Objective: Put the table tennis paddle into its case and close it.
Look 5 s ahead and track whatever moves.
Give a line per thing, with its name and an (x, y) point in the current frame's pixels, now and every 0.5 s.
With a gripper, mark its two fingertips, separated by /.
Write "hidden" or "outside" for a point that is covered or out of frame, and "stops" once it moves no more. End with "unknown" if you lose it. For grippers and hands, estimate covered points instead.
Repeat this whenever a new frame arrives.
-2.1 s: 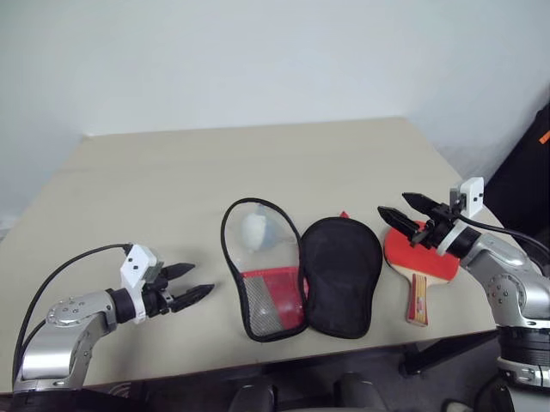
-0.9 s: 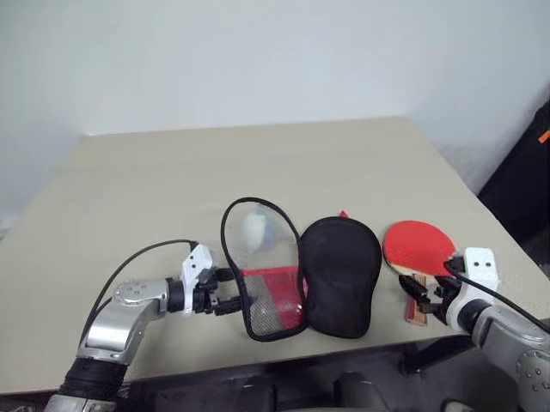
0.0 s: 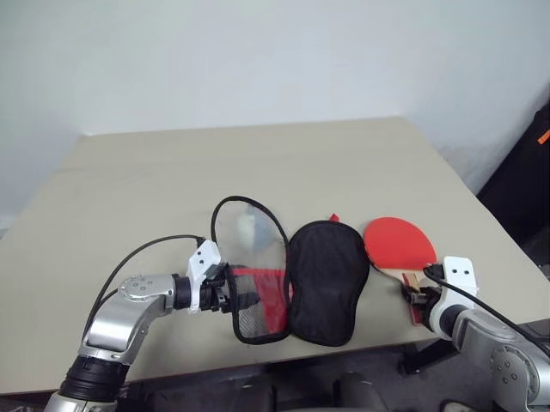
red table tennis paddle: (404, 258) (379, 252) (349, 248) (330, 259) (333, 259) (337, 259) (341, 258) (342, 258) (339, 261) stops
right gripper: (402, 285)/(418, 288) (381, 281)/(397, 283) (355, 280)/(372, 281) (338, 290)/(356, 290) (341, 288)/(357, 288) (355, 294)/(377, 292) (368, 301)/(396, 295) (367, 317)/(394, 304) (353, 324)/(374, 303) (361, 323)/(379, 304) (343, 327)/(360, 306)

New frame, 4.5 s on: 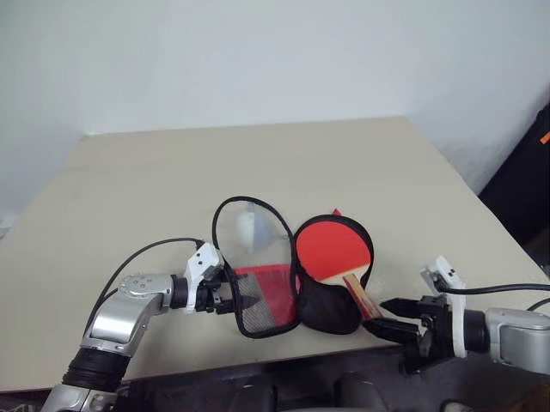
red table tennis paddle: (339, 261) (336, 262) (334, 262) (332, 263) (330, 264) (328, 265) (332, 266) (335, 267) (335, 267) (335, 267) (344, 267)
red and black paddle case: (293, 270) (293, 270) (292, 270) (292, 268) (291, 267) (290, 266) (313, 270) (331, 274) (331, 274) (331, 274) (341, 275)
blue and white plush keychain: (253, 228) (253, 228) (253, 228) (253, 228) (253, 228) (253, 228) (256, 228) (260, 227) (260, 227) (260, 227) (265, 228)
left gripper: (260, 299)/(249, 273) (260, 298)/(249, 273) (260, 297)/(249, 273) (260, 297)/(249, 273) (260, 299)/(249, 274) (260, 300)/(248, 274) (291, 296)/(281, 269) (314, 290)/(307, 266) (304, 276)/(302, 271) (323, 281)/(316, 279) (334, 291)/(326, 289)
right gripper: (361, 323)/(379, 304) (343, 327)/(360, 306) (326, 331)/(340, 309) (318, 336)/(334, 312) (324, 341)/(340, 316) (328, 344)/(345, 318) (353, 279)/(374, 265) (372, 226)/(397, 222) (370, 224)/(396, 221) (371, 228)/(399, 226) (375, 229)/(402, 227)

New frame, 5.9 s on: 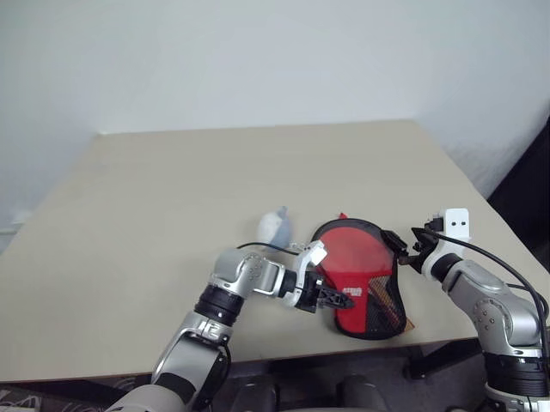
blue and white plush keychain: (275, 230) (271, 230) (269, 230) (267, 230) (273, 247) (276, 239) (303, 219) (328, 210) (351, 220) (358, 226) (351, 227)
left gripper: (355, 304)/(346, 301) (328, 277)/(317, 271) (300, 245)/(284, 236) (274, 220)/(254, 211) (284, 258)/(270, 245) (283, 245)/(273, 236) (308, 225)/(299, 218) (333, 216)/(324, 209) (354, 227)/(344, 218) (345, 233)/(334, 219) (330, 250)/(319, 231)
right gripper: (382, 231)/(411, 227) (363, 237)/(392, 231) (341, 247)/(369, 236) (324, 255)/(350, 239) (322, 258)/(347, 243) (322, 260)/(346, 245) (322, 261)/(345, 247) (323, 262)/(345, 249) (322, 263)/(345, 250) (326, 265)/(349, 251) (334, 263)/(358, 245)

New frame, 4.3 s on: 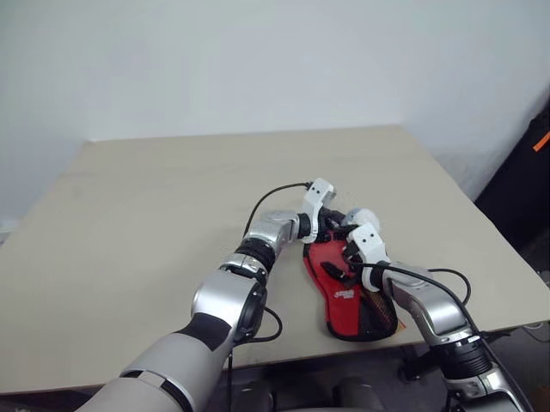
red table tennis paddle: (352, 270) (352, 269) (352, 268) (352, 268) (353, 268) (354, 268) (356, 268) (361, 270) (364, 271) (367, 276) (372, 285)
red and black paddle case: (351, 279) (351, 278) (351, 278) (352, 277) (353, 277) (354, 277) (356, 278) (360, 278) (362, 279) (365, 283) (369, 292)
blue and white plush keychain: (361, 225) (353, 228) (349, 226) (345, 223) (344, 219) (350, 212) (371, 216) (419, 237) (446, 279) (461, 327) (467, 367)
left gripper: (359, 227)/(348, 216) (325, 242)/(314, 224) (339, 262)/(327, 240) (352, 282)/(340, 257) (352, 278)/(340, 254) (350, 274)/(337, 249) (349, 273)/(336, 247) (350, 275)/(338, 248) (351, 277)/(339, 250) (354, 281)/(341, 253) (361, 285)/(347, 258)
right gripper: (321, 263)/(343, 251) (335, 270)/(358, 251) (333, 254)/(357, 237) (332, 238)/(357, 224) (331, 230)/(356, 220) (342, 220)/(357, 214) (366, 223)/(375, 219) (415, 245)/(422, 241) (445, 292)/(452, 286) (463, 347)/(471, 340) (472, 393)/(480, 385)

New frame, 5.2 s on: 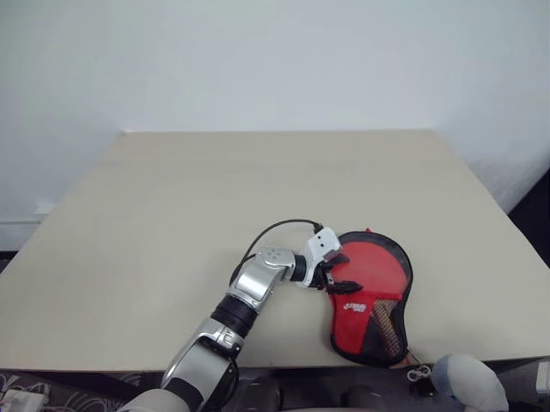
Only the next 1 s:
red table tennis paddle: (374, 288) (370, 294) (363, 290)
red and black paddle case: (370, 296) (365, 300) (357, 296)
blue and white plush keychain: (469, 383) (449, 366) (428, 308)
left gripper: (363, 287)/(350, 259) (358, 284)/(345, 258) (348, 277)/(334, 254)
right gripper: (475, 410)/(484, 403) (457, 392)/(465, 384) (428, 325)/(437, 318)

